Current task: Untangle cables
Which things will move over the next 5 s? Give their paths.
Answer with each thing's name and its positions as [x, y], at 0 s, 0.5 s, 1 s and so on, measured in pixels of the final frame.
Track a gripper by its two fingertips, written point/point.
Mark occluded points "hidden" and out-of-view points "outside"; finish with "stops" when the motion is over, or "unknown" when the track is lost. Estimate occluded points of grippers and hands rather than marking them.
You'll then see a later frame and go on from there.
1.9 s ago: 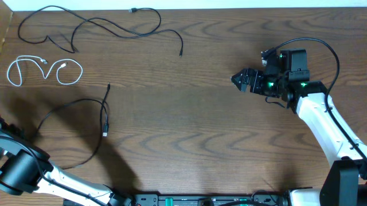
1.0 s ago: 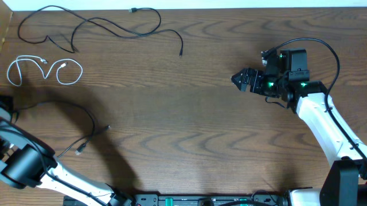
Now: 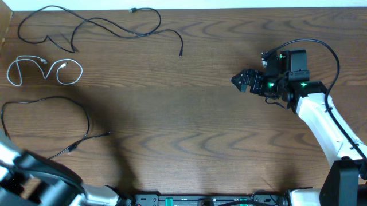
robot's left gripper: outside [49, 75]/[63, 55] [81, 95]/[111, 91] [111, 118]/[145, 130] [115, 123]/[149, 138] [108, 124]/[144, 137] stops
robot's right gripper: [233, 79]/[253, 85] [258, 80]/[279, 88] [280, 109]/[310, 115] [297, 111]/[331, 120] [297, 113]/[330, 123] [297, 114]/[331, 125] [296, 117]/[330, 127] [297, 128]/[331, 139] [286, 118]/[319, 123] [281, 113]/[314, 114] [274, 114]/[306, 114]

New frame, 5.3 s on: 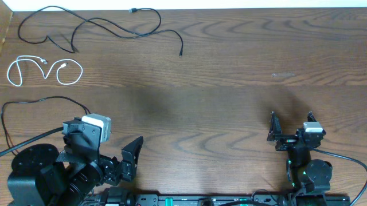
robot's left gripper: [108, 124]/[144, 138] [108, 124]/[144, 138] [108, 124]/[144, 138] [108, 124]/[144, 138] [110, 133]/[145, 146] [124, 120]/[155, 135] [125, 116]/[154, 125] [118, 114]/[147, 117] [112, 114]/[140, 114] [109, 116]/[139, 116] [106, 116]/[135, 116]

